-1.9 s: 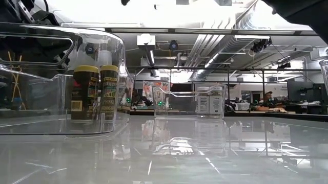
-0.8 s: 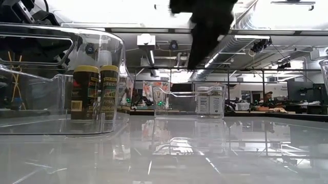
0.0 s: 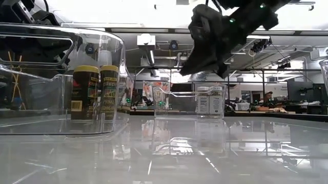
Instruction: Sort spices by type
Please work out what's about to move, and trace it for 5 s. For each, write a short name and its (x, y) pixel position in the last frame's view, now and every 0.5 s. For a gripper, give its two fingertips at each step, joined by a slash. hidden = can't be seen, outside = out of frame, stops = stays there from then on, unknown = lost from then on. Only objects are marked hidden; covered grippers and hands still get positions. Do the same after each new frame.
robot's left gripper: (79, 35)/(79, 35) (81, 29)/(81, 29) outside outside outside outside outside outside outside outside outside
robot's right gripper: (180, 76)/(180, 76) outside outside outside outside outside outside outside outside stops

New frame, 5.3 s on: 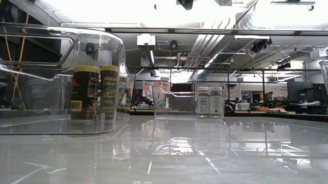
clear plastic bin: (61, 83) (61, 83) (60, 83) (56, 82) (53, 82) (53, 82) (53, 82) (53, 82) (53, 82) (52, 82) (50, 82)
yellow-lidded spice jar: (85, 94) (85, 94) (83, 94) (76, 93) (71, 93) (71, 93) (71, 93) (71, 93) (71, 93) (68, 93) (61, 93)
yellow-lidded spice jar: (109, 93) (109, 93) (107, 93) (99, 93) (94, 93) (94, 93) (94, 93) (94, 93) (94, 93) (92, 93) (87, 93)
yellow-lidded spice jar: hidden hidden (52, 54) (49, 76) (46, 86) (39, 93) (23, 106) (23, 106) (23, 106) (23, 106) (18, 106)
robot's left gripper: outside outside (66, 32)/(47, 28) (56, 57)/(44, 55) (55, 67)/(38, 65) (63, 57)/(49, 52) (65, 50)/(54, 43) (58, 29)/(26, 12) (25, 69)/outside (29, 88)/(2, 85) (27, 90)/(23, 90)

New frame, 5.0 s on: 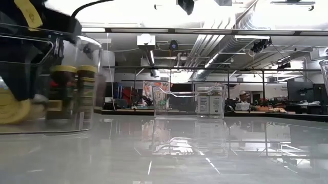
clear plastic bin: (50, 82) (45, 83) (45, 83) (45, 83) (44, 83) (44, 83) (42, 84) (40, 86) (37, 91) (37, 91) (39, 89)
yellow-lidded spice jar: (61, 93) (49, 93) (49, 93) (49, 93) (49, 93) (50, 93) (51, 93) (53, 93) (50, 94) (49, 94) (54, 95)
yellow-lidded spice jar: (87, 93) (75, 93) (75, 93) (75, 93) (75, 93) (77, 93) (76, 93) stops
yellow-lidded spice jar: (18, 106) (11, 106) (11, 106) (11, 106) (10, 106) (14, 106) (13, 106) (12, 106) (10, 107) (13, 107) (17, 106)
robot's left gripper: (27, 90)/(23, 90) (26, 64)/(26, 64) (1, 49)/outside (15, 62)/outside (37, 82)/outside (41, 86)/outside (30, 91)/outside (32, 99)/outside (8, 113)/outside (4, 115)/outside (32, 66)/(31, 66)

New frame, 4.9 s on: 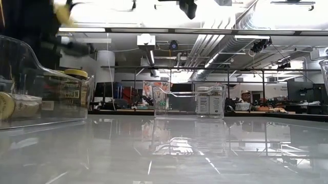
yellow-lidded spice jar: (54, 95) (54, 95) (54, 95) (56, 95) (58, 94) stops
yellow-lidded spice jar: (74, 94) (74, 94) (74, 94) (73, 94) (70, 93) (67, 93) (67, 93) (67, 93) (67, 93) (67, 93) (71, 93)
yellow-lidded spice jar: (17, 106) (17, 106) (17, 106) (18, 107) (19, 106) (22, 106) (25, 106) (29, 106) (24, 106) (22, 106) (26, 106)
robot's left gripper: (23, 84)/(21, 84) (38, 55)/(38, 55) (17, 81)/(17, 81) (25, 89)/(25, 89) (7, 92)/(7, 92) outside outside (39, 69)/outside (44, 96)/outside (47, 98)/outside (52, 100)/(1, 101)

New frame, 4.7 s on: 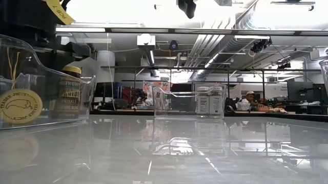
yellow-lidded spice jar: (68, 93) (73, 93) (76, 93) stops
yellow-lidded spice jar: (22, 106) (29, 106) (42, 106) (50, 93) (53, 72) (56, 51) (45, 55) (38, 71) (49, 79) (61, 87) (67, 90)
robot's left gripper: (47, 98)/outside (53, 101)/(3, 101) (55, 113)/(11, 115) (55, 85)/(38, 83) (77, 6)/outside (73, 23)/(72, 14) (63, 38)/(62, 30) (51, 53)/(50, 46) (65, 60)/(65, 56) (76, 61)/(77, 57) (77, 64)/(76, 61)
robot's right gripper: outside outside outside outside outside outside outside (42, 9)/(42, 9) (64, 45)/(64, 45) (73, 53)/(73, 53) (78, 57)/(78, 57)

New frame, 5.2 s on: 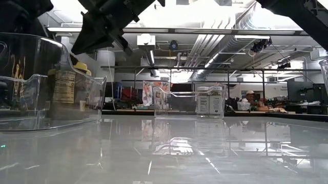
clear plastic bin: (46, 86) (46, 86) (44, 89) (43, 91) (42, 93) (46, 90) (51, 85) (52, 85) stops
yellow-lidded spice jar: (57, 94) (57, 94) hidden hidden hidden hidden (69, 94) (70, 94) (72, 94) stops
yellow-lidded spice jar: (78, 93) (78, 93) (76, 93) (74, 93) (73, 93) (80, 93) (90, 94) (92, 94) (93, 94) stops
yellow-lidded spice jar: (68, 90) (69, 91) (63, 91) (58, 91) (54, 90) (67, 91) (86, 91) (86, 91) (87, 91) (84, 91) (79, 91)
robot's left gripper: (78, 56)/(76, 52) (73, 30)/(65, 18) outside outside outside outside outside outside outside outside outside
robot's right gripper: (74, 52)/(74, 52) (92, 42)/(92, 42) (93, 50)/(93, 50) (79, 63)/(79, 63) (78, 62)/(78, 62) (91, 58)/(91, 58) (98, 58)/(98, 58) (107, 65)/(107, 65) (108, 69)/(108, 69) (98, 68)/(98, 68) (98, 63)/(98, 63)

